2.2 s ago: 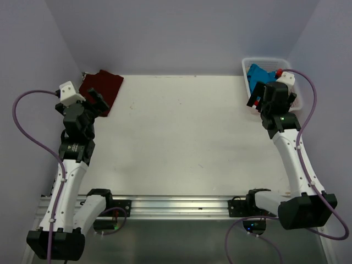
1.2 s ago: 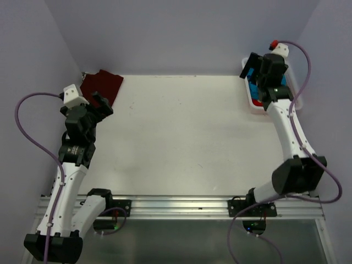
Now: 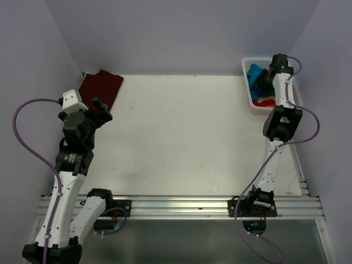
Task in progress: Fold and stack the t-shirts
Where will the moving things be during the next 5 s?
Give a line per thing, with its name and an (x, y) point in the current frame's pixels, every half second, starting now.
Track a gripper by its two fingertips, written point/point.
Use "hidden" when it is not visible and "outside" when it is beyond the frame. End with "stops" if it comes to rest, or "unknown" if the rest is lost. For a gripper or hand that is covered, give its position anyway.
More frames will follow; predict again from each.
blue t-shirt: (265, 82) (260, 79) (238, 83) (205, 106) (187, 114) (178, 108) (177, 106) (175, 107) (174, 108) stops
robot's left gripper: (84, 114)/(105, 105) (84, 114)/(105, 105) (93, 117)/(114, 110) (121, 130)/(137, 127) (154, 147)/(164, 144) (164, 148)/(181, 147) (167, 138)/(186, 140) (162, 127)/(181, 133) (154, 121)/(172, 126) (163, 123)/(165, 124) (160, 118)/(160, 118)
robot's right gripper: (251, 91)/(258, 96) (254, 86)/(254, 86) (252, 61)/(252, 62) (200, 108)/(201, 108) (185, 108)/(185, 108) (179, 101)/(179, 101) (178, 100)/(179, 101) (176, 96)/(177, 96) (175, 99)/(175, 99) (175, 103)/(176, 103) (177, 105)/(177, 105)

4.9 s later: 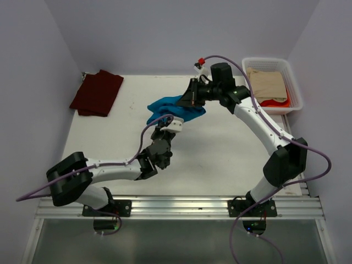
blue t-shirt: (175, 110) (174, 110) (163, 126) (142, 145) (142, 139) (139, 139) (136, 140) (151, 146) (186, 136) (206, 147) (209, 147)
robot's left gripper: (161, 119)/(162, 119) (158, 120)/(158, 120) (138, 109)/(138, 109) (134, 103)/(134, 103) (123, 87)/(123, 87) (117, 87)/(117, 87) (106, 91)/(106, 91) (113, 110)/(113, 110) (119, 126)/(120, 126) (141, 138)/(161, 145) (172, 144)/(185, 159)
robot's right gripper: (177, 105)/(177, 105) (177, 103)/(177, 103) (194, 118)/(212, 121) (187, 124)/(195, 125) (160, 146)/(165, 146) (153, 163)/(160, 162) (161, 158)/(161, 158) (182, 118)/(182, 118) (238, 92)/(238, 92) (240, 95)/(240, 95) (227, 100)/(227, 100)

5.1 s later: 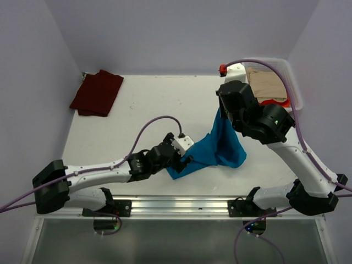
blue t-shirt: (210, 147) (210, 147) (210, 147) (210, 147) (210, 146) (200, 141) (183, 129) (174, 115) (169, 106) (166, 99) (155, 85)
robot's left gripper: (176, 145)/(189, 160) (200, 143)/(209, 159) (204, 149)/(212, 163) (207, 154)/(209, 158) (203, 149)/(203, 149) (172, 116)/(173, 116) (104, 90)/(104, 90) (96, 77)/(96, 77) (110, 50)/(110, 50) (121, 55)/(121, 55) (44, 59)/(44, 59)
robot's right gripper: (226, 100)/(226, 100) (224, 101)/(224, 101) (224, 101)/(224, 101) (226, 101)/(226, 101) (231, 102)/(231, 102) (238, 102)/(238, 102) (261, 93)/(261, 93) (270, 73)/(270, 73) (270, 64)/(270, 64) (238, 60)/(238, 60) (281, 67)/(281, 67)

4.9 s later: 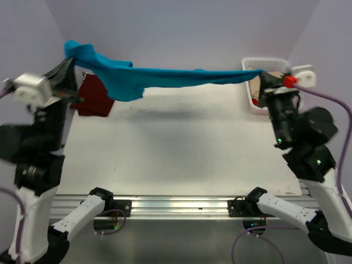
blue t-shirt: (154, 76) (162, 127) (168, 77) (162, 112) (166, 157) (170, 153) (178, 139) (179, 127) stops
robot's left gripper: (74, 54)/(74, 54) (99, 38)/(99, 38) (118, 48)/(118, 49) (42, 73)/(43, 73) (128, 105)/(128, 105) (133, 102)/(133, 102) (139, 94)/(139, 94) (129, 80)/(146, 81) (127, 86)/(145, 85) (148, 142)/(162, 144) (157, 188)/(170, 191)
robot's right gripper: (261, 69)/(261, 69) (246, 48)/(246, 48) (228, 58)/(228, 58) (285, 76)/(285, 76) (221, 113)/(221, 113) (236, 109)/(236, 109) (239, 99)/(239, 99) (230, 87)/(246, 88) (229, 90)/(248, 91) (216, 129)/(236, 128) (222, 136)/(243, 136)

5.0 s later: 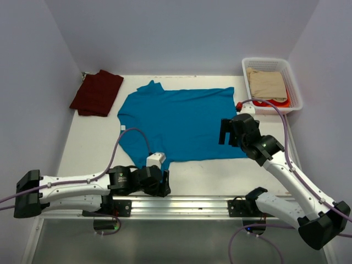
robot's left gripper: (157, 188)/(170, 191) (159, 189)/(168, 189) (158, 188)/(166, 188) (163, 185)/(166, 185) (166, 185)/(166, 185) (160, 177)/(161, 177) (144, 173)/(144, 173) (143, 170)/(143, 170) (143, 167)/(143, 167) stops
robot's right gripper: (222, 136)/(243, 136) (222, 137)/(243, 137) (223, 137)/(244, 138) (224, 137)/(244, 138) (225, 140)/(244, 140) (228, 151)/(248, 155) (239, 151)/(255, 160) (243, 148)/(256, 156) (248, 150)/(258, 158) (247, 154)/(252, 158) (248, 156)/(248, 156)

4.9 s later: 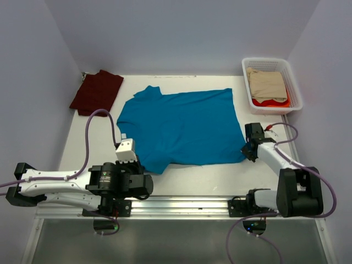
blue t-shirt: (180, 130) (181, 130) (181, 128) (181, 126) (181, 124) (180, 123) stops
robot's left gripper: (143, 167)/(143, 167) (148, 157)/(148, 157) (140, 142)/(140, 142) (137, 135)/(138, 135) (133, 132)/(134, 132) (133, 128)/(133, 128) (131, 122)/(131, 122) (130, 122)/(130, 122) (131, 123)/(131, 123) (118, 120)/(136, 115) (150, 129)/(155, 129)
robot's right gripper: (247, 155)/(247, 155) (251, 150)/(251, 150) (249, 146)/(249, 146) (245, 139)/(246, 139) (246, 131)/(246, 131) (245, 127)/(245, 127) (244, 126)/(244, 126) (242, 124)/(242, 124) (240, 122)/(240, 122) (231, 115)/(245, 123) (213, 116)/(226, 119)

